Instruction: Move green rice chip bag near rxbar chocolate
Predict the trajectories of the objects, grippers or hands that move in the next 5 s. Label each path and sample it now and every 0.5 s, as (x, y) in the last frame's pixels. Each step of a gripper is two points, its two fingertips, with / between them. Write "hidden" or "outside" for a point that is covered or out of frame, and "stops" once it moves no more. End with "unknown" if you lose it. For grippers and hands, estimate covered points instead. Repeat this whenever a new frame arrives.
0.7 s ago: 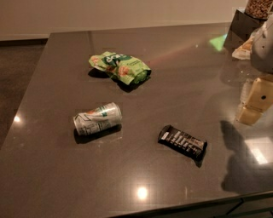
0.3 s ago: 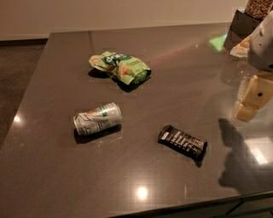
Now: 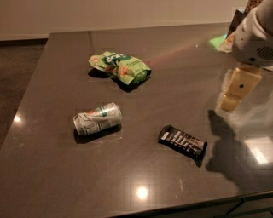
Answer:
green rice chip bag: (121, 68) (121, 68) (121, 68) (121, 68) (121, 68) (121, 68) (121, 68) (121, 67) (120, 65) (132, 63) (148, 64)
robot gripper with tan fingers: (223, 111)/(221, 48) (197, 99)/(201, 45) (176, 93)/(184, 43) (160, 90)/(169, 43) (148, 87)/(158, 42) (142, 86)/(150, 48) (136, 85)/(141, 53) (132, 83)/(134, 60) (131, 81)/(132, 69) (144, 76)/(144, 67) (160, 77)/(160, 68)

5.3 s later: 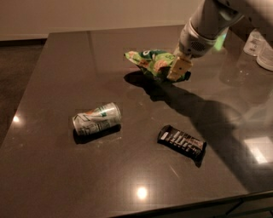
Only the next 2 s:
green rice chip bag: (159, 65) (176, 75) (187, 88) (193, 98) (192, 104)
robot gripper with tan fingers: (171, 79)/(171, 69) (189, 90)/(188, 79) (202, 104)/(201, 93) (208, 115)/(206, 103) (206, 122)/(205, 109)

